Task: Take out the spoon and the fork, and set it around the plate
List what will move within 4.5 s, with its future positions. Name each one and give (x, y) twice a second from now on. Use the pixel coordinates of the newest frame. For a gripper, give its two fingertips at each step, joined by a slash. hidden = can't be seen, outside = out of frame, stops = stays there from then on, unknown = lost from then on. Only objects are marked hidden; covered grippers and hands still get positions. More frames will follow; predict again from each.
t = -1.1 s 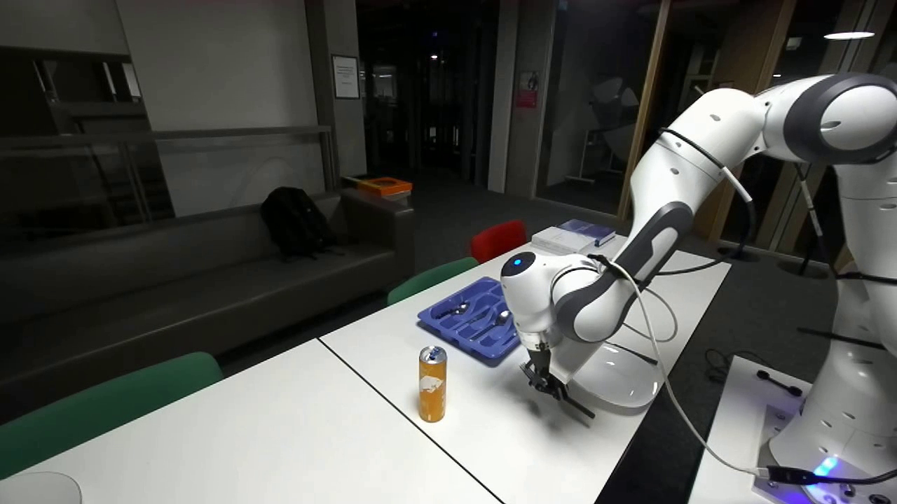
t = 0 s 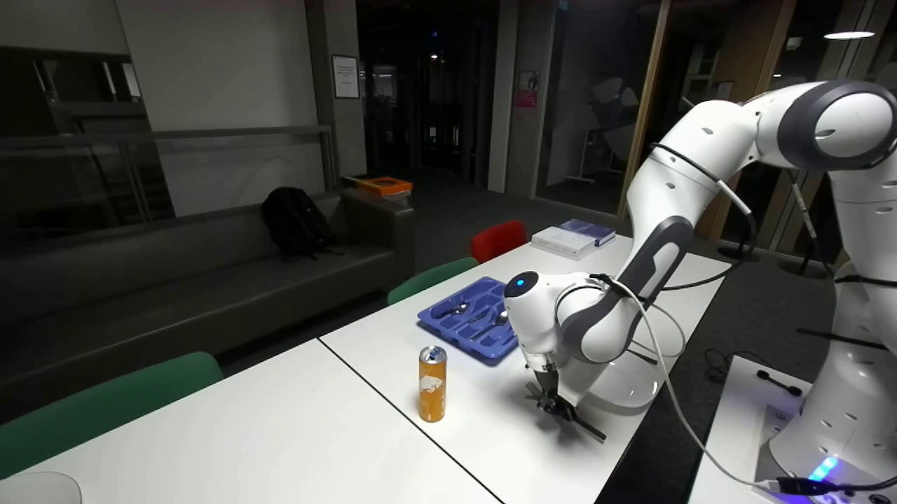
gripper: (570, 413)/(567, 417) (572, 415)/(569, 419) (578, 409)/(570, 420) (585, 397)/(566, 423) (584, 393)/(563, 422) (594, 383)/(570, 411) (621, 353)/(585, 367) (642, 323)/(600, 324) stops

